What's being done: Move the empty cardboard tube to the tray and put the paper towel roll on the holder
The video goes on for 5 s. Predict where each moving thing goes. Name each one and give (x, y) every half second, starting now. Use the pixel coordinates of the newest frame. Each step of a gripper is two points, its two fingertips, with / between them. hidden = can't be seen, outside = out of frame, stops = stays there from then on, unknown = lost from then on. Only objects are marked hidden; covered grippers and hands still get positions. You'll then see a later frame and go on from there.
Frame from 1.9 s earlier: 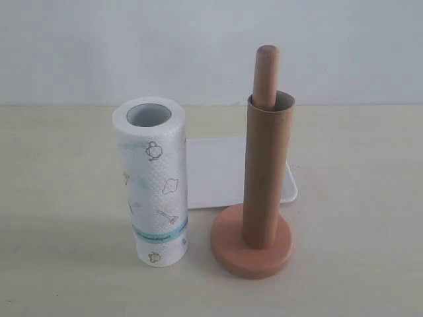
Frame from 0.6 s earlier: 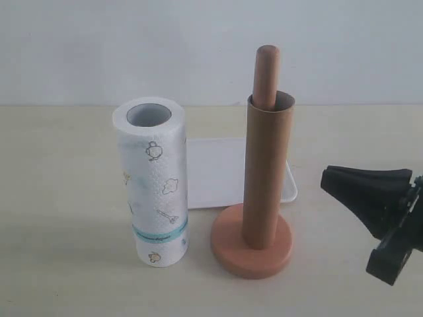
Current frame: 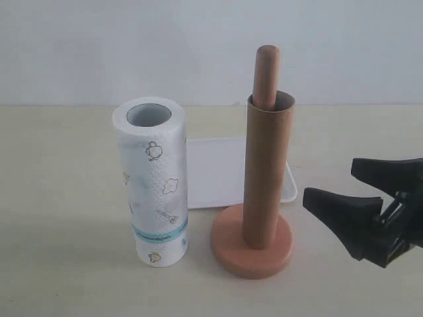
brown cardboard tube: (266, 172) (264, 168) (263, 165) (261, 162) (259, 109) (301, 45) (333, 7) hidden (417, 42) (369, 61) (304, 66)
wooden paper towel holder: (258, 182) (258, 182) (258, 182) (258, 182) (258, 182) (268, 179) (271, 178) (262, 182) stops
robot's right gripper: (307, 194)/(353, 164) (241, 161)/(285, 131) (253, 136)/(279, 122) (249, 127)/(275, 114) (236, 67)/(264, 53) outside outside outside outside (313, 101)/(328, 81) (271, 45)/(289, 20)

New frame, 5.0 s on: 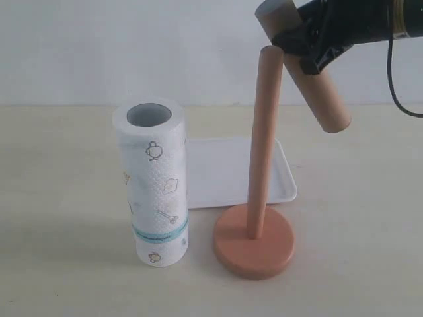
brown cardboard tube: (304, 66) (276, 82) (262, 104) (250, 110) (238, 117) (240, 118) (245, 118) (243, 120) (235, 136) (221, 159) (211, 166)
robot's right gripper: (271, 45)/(289, 20) (243, 70)/(257, 45) (232, 91)/(244, 68) (214, 104)/(226, 80) (205, 109)/(218, 85) (206, 108)/(219, 85) (211, 105)/(226, 83) (210, 105)/(226, 84) (206, 108)/(222, 87) (204, 110)/(226, 84) (277, 36)/(277, 36)

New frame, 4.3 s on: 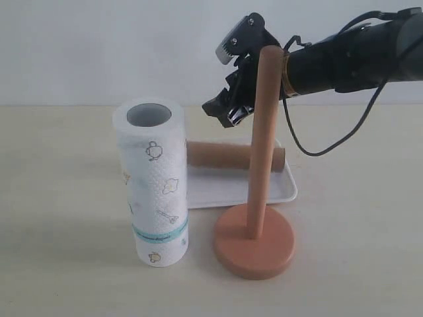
brown cardboard tube: (225, 156) (215, 163) (205, 170) (197, 176) stops
robot's right gripper: (204, 110)/(226, 84) (224, 82)/(235, 71) (378, 7)/(378, 7) outside outside outside outside outside outside outside outside

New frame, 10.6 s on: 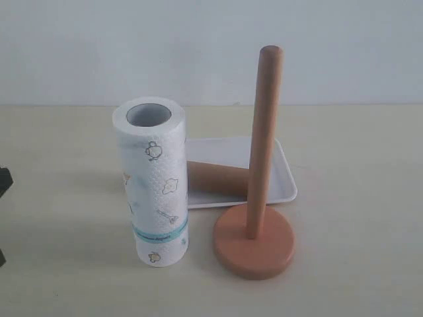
white printed paper towel roll: (155, 181) (155, 181) (155, 181) (155, 181) (155, 181) (155, 181) (155, 179) (157, 180) (160, 182) (160, 181) (141, 132)
robot's left gripper: (2, 171)/(5, 172) (49, 205)/(52, 206) (49, 186)/(87, 222) (45, 173)/(89, 217) (66, 176)/(107, 222) (100, 170)/(135, 212) (140, 146)/(173, 186) (165, 149)/(191, 189) (179, 154)/(197, 187) (181, 155)/(198, 189) (166, 99)/(185, 135)

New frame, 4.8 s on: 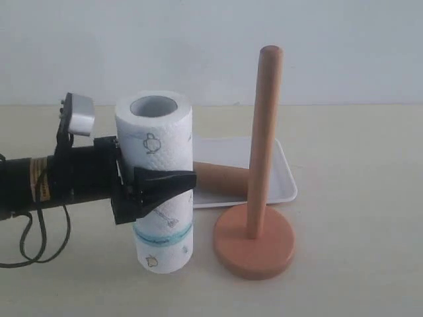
white printed paper towel roll: (159, 180) (121, 76) (149, 9) (258, 6) (266, 7) (267, 15) (283, 41) (277, 82) (253, 154) (253, 176) (252, 176)
wooden paper towel holder: (259, 183) (259, 183) (259, 183) (259, 183) (259, 183) (259, 183) (261, 183) (260, 184) (256, 189) (253, 191) (252, 192)
robot's left gripper: (179, 148)/(197, 178) (111, 2)/(140, 27) outside outside outside outside outside (285, 22)/(339, 33) (258, 129)/(298, 153) (250, 144)/(300, 175) (250, 146)/(298, 187)

